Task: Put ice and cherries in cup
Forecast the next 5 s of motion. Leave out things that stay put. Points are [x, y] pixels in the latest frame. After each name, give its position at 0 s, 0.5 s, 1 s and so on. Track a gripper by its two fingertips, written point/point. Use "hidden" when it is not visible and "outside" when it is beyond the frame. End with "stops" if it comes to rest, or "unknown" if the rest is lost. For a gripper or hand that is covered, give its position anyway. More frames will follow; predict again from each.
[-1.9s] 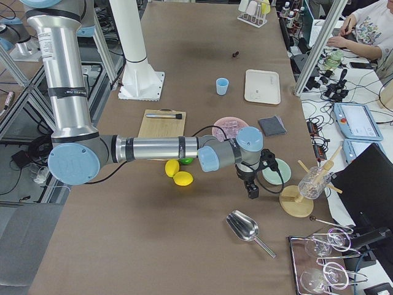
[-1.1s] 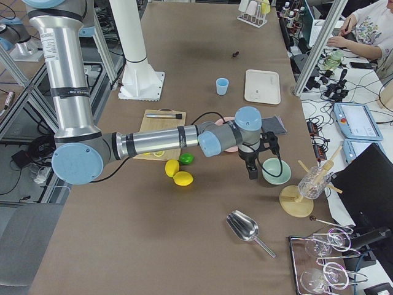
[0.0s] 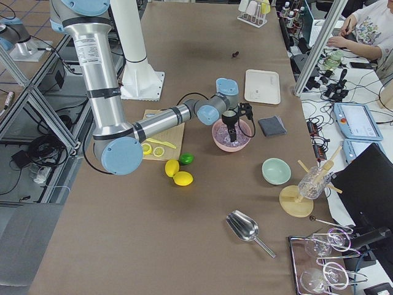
clear ice cube: [231, 140] [231, 140] [231, 140] [231, 140] [231, 140] [231, 140] [231, 138] [233, 128] [234, 102] [234, 83] [230, 83]
robot's right gripper: [229, 128]/[233, 141] [227, 128]/[231, 141] [227, 131]/[232, 143] [227, 132]/[231, 143] [228, 134]/[230, 142] [228, 136]/[230, 140] [229, 134]/[230, 137] [231, 126]/[233, 129] [238, 96]/[238, 99] [232, 76]/[232, 79] [224, 74]/[224, 77]

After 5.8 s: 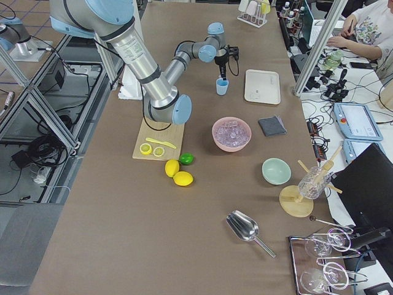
clear ice cube: [239, 141] [239, 141] [239, 141] [239, 141] [239, 141] [239, 141] [240, 140] [240, 123] [240, 107] [240, 90] [233, 87]
robot's right gripper: [224, 77]/[225, 80] [225, 75]/[225, 82] [234, 80]/[236, 91] [235, 104]/[240, 116] [233, 120]/[239, 132] [232, 128]/[238, 140] [232, 132]/[236, 140] [231, 133]/[234, 139] [233, 124]/[235, 127] [237, 88]/[239, 91] [227, 78]/[228, 81]

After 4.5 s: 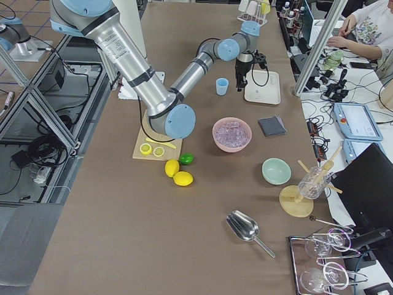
clear ice cube: [241, 90] [233, 87] [226, 84] hidden hidden hidden hidden hidden hidden hidden hidden
robot's left gripper: outside outside/[235, 0] outside/[235, 0] outside/[235, 1] [242, 1]/[238, 6] [245, 25]/[240, 31] [244, 44]/[239, 51] [241, 49]/[236, 55] [239, 51]/[235, 57] [237, 55]/[235, 58] [238, 54]/[237, 55]
robot's right gripper: [238, 89]/[239, 91] [228, 78]/[228, 81] [222, 79]/[222, 81] [223, 79]/[224, 82] [225, 74]/[226, 83] [237, 82]/[241, 93] [239, 123]/[247, 137] [239, 153]/[249, 168] [240, 159]/[250, 175] stops

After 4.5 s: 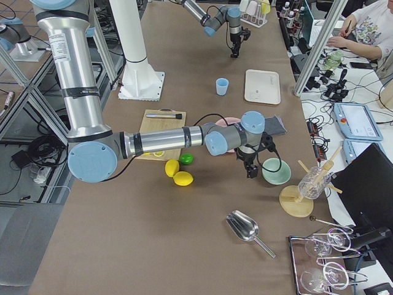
dark cherries: [234, 56] [233, 60] [231, 63] [229, 68] [225, 74] [221, 80] [222, 82] stops
robot's left gripper: [237, 55]/[235, 58] [238, 54]/[237, 55] [240, 56]/[240, 56] [230, 69]/[230, 69] [224, 77]/[224, 77] [225, 77]/[225, 77] [229, 75]/[228, 77] [231, 72]/[229, 76] [238, 49]/[236, 54] [241, 16]/[240, 20] outside/[238, 0]
robot's right gripper: [239, 160]/[249, 176] [239, 161]/[248, 177] [238, 162]/[247, 178] [236, 163]/[246, 179] [234, 161]/[243, 178] [232, 165]/[240, 181] [232, 164]/[241, 180] [233, 163]/[242, 179] [232, 164]/[241, 180] [231, 166]/[239, 183] [231, 169]/[240, 186]

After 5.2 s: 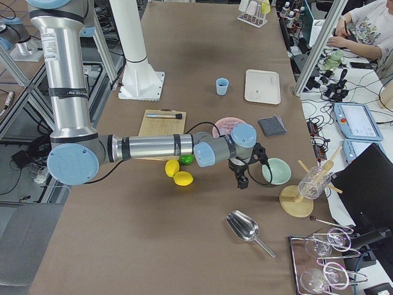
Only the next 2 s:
robot's right gripper: [232, 168]/[240, 186] [238, 164]/[247, 181] [245, 162]/[254, 179] [245, 164]/[253, 182] [248, 160]/[256, 180]

